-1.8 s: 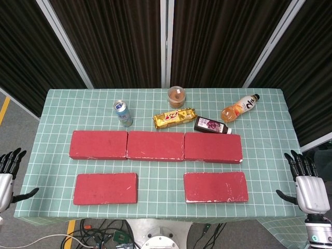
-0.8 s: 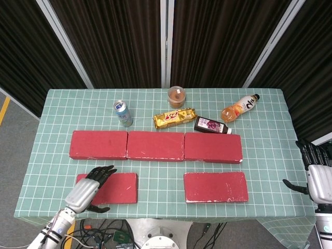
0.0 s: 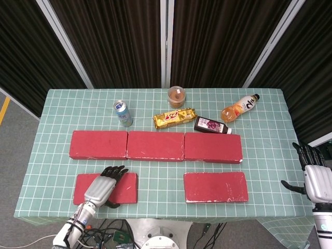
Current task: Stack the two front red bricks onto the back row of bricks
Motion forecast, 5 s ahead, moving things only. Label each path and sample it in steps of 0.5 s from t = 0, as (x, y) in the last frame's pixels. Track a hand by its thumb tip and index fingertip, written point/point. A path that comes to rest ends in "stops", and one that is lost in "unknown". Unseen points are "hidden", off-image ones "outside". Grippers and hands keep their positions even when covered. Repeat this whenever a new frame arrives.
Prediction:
red brick: (106, 189) (106, 188) (102, 181) (98, 155) (114, 146) (121, 143) stops
left robot hand: (120, 205)/(128, 170) (120, 204)/(127, 169) (116, 197)/(122, 160) (114, 172)/(120, 133) (128, 161)/(138, 126) (135, 157)/(144, 124) (135, 156)/(145, 123) (136, 156)/(146, 124) stops
right robot hand: (281, 181)/(293, 143) (281, 181)/(293, 143) (284, 179)/(298, 142) (286, 179)/(301, 142) stops

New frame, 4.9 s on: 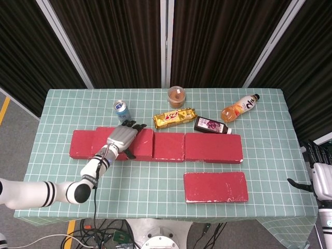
left robot hand: (136, 157)/(147, 125) (135, 157)/(147, 126) (133, 157)/(145, 126) (128, 158)/(140, 126) (115, 159)/(126, 125) (86, 165)/(88, 129) (56, 179)/(50, 141) (44, 192)/(35, 154) (44, 192)/(34, 154) (43, 193)/(33, 155) (42, 194)/(32, 156)
right robot hand: (287, 179)/(302, 143) (288, 179)/(302, 143) (288, 179)/(303, 143) (288, 179)/(304, 142) (287, 179)/(302, 142) (273, 186)/(279, 148) (248, 196)/(241, 159) (232, 200)/(220, 164) (228, 201)/(214, 167) (227, 204)/(213, 170) (223, 204)/(208, 170)

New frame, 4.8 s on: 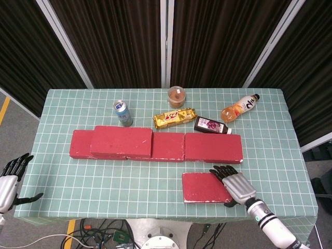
red brick: (214, 188) (214, 188) (213, 186) (212, 184) (212, 155) (201, 141) (190, 141) (185, 142) (183, 143) stops
left robot hand: (43, 193)/(33, 156) (41, 194)/(31, 157) (42, 194)/(31, 157) (42, 194)/(31, 157) (41, 194)/(30, 157) (41, 195)/(30, 158) (39, 195)/(27, 159) (38, 196)/(26, 159) (37, 197)/(25, 160) stops
right robot hand: (224, 204)/(210, 170) (221, 204)/(206, 171) (219, 202)/(205, 169) (219, 200)/(205, 165) (218, 172)/(207, 136) (207, 157)/(194, 123) (196, 157)/(184, 124) (191, 158)/(178, 125) (189, 158)/(176, 126) (186, 159)/(175, 126) (186, 159)/(174, 127)

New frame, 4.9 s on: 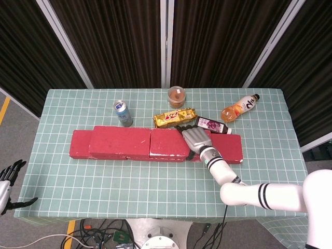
right robot hand: (186, 159)/(174, 127) (186, 160)/(174, 128) (183, 160)/(171, 126) (202, 153)/(191, 114) (213, 148)/(205, 112) (219, 144)/(213, 110) (214, 141)/(209, 109) (212, 140)/(207, 108) (211, 140)/(206, 107) stops

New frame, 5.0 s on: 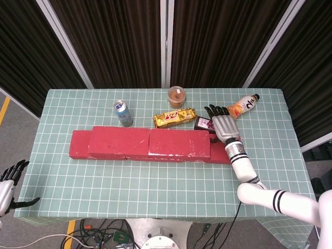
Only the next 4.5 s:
left robot hand: (40, 198)/(29, 162) (40, 198)/(29, 162) (39, 198)/(29, 161) (41, 197)/(29, 160) (41, 197)/(30, 160) (40, 197)/(28, 160) (39, 197)/(26, 161) (38, 197)/(26, 160) (38, 192)/(24, 155) (40, 195)/(30, 156)
right robot hand: (209, 139)/(204, 107) (209, 139)/(204, 107) (212, 139)/(207, 106) (231, 156)/(227, 121) (229, 165)/(224, 131) (213, 164)/(209, 131) (205, 161)/(202, 128) (204, 161)/(201, 128) (236, 169)/(231, 133) (274, 194)/(274, 156)

